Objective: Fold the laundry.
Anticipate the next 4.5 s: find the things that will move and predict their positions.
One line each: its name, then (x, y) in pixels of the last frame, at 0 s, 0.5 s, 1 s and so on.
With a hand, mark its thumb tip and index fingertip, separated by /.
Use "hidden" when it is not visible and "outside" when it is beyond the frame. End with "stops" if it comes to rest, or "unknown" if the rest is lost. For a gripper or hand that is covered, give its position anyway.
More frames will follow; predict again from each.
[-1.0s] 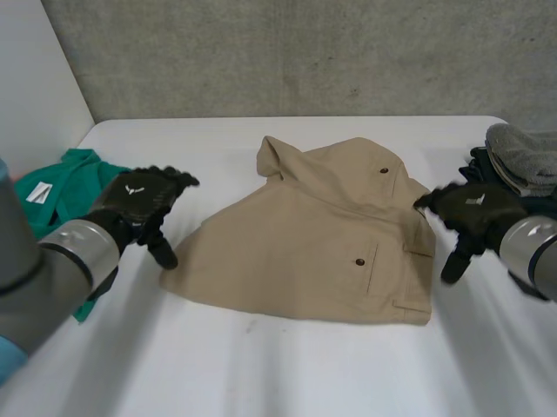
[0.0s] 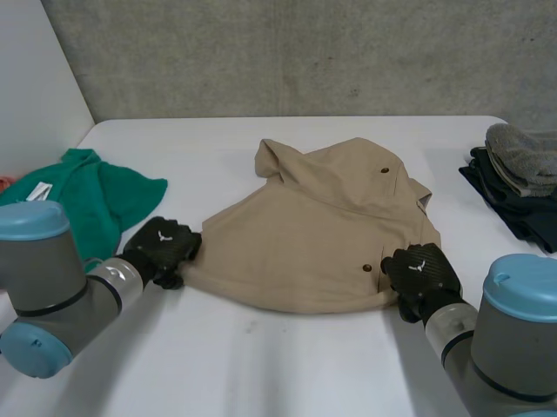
khaki shorts: (322, 234) (317, 232) (319, 231) (265, 148) (283, 202) (307, 265) stops
left black robot hand: (178, 283)/(195, 252) (184, 262)/(201, 217) (190, 301)/(208, 270) (111, 109)/(124, 87) (96, 9)/(113, 2) (191, 128)/(197, 50) (207, 400)/(246, 323) (233, 406)/(259, 366) (235, 396)/(262, 351) (244, 403)/(264, 376)
right black robot hand: (408, 315)/(386, 270) (410, 296)/(385, 250) (409, 293)/(386, 248) (438, 154)/(421, 117) (440, 67)/(428, 33) (392, 161)/(387, 89) (467, 295)/(398, 245) (436, 280)/(389, 246) (438, 299)/(399, 256) (446, 294)/(418, 265)

